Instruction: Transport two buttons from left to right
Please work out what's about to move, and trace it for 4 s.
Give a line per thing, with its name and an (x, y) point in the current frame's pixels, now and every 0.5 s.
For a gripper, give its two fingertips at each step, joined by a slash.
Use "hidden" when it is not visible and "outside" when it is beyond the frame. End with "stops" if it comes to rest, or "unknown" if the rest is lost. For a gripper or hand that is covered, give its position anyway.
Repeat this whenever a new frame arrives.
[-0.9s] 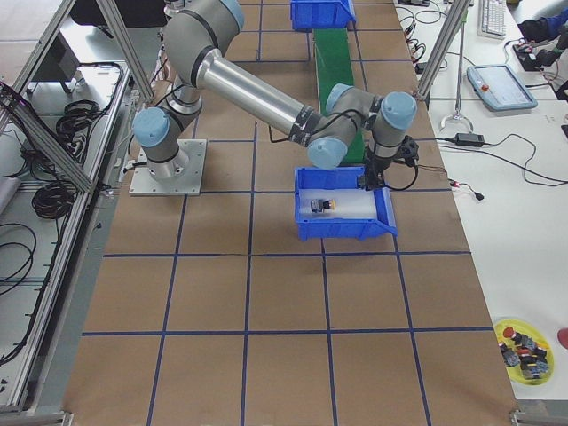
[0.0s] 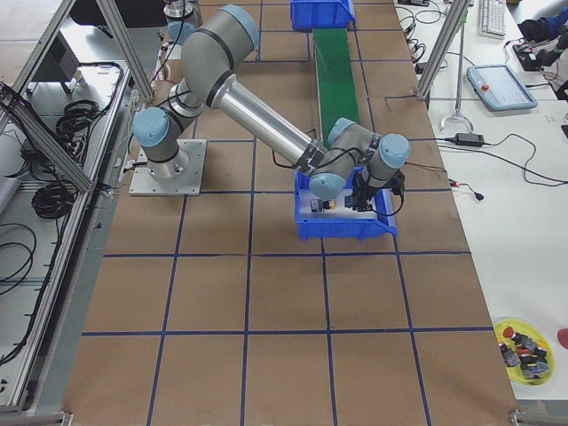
robot's right gripper: (354, 199)/(356, 209) (352, 202)/(354, 212) (356, 193)/(360, 216) (363, 176)/(369, 200) (359, 127)/(365, 150) (322, 65)/(321, 85) (303, 52)/(300, 70) stops

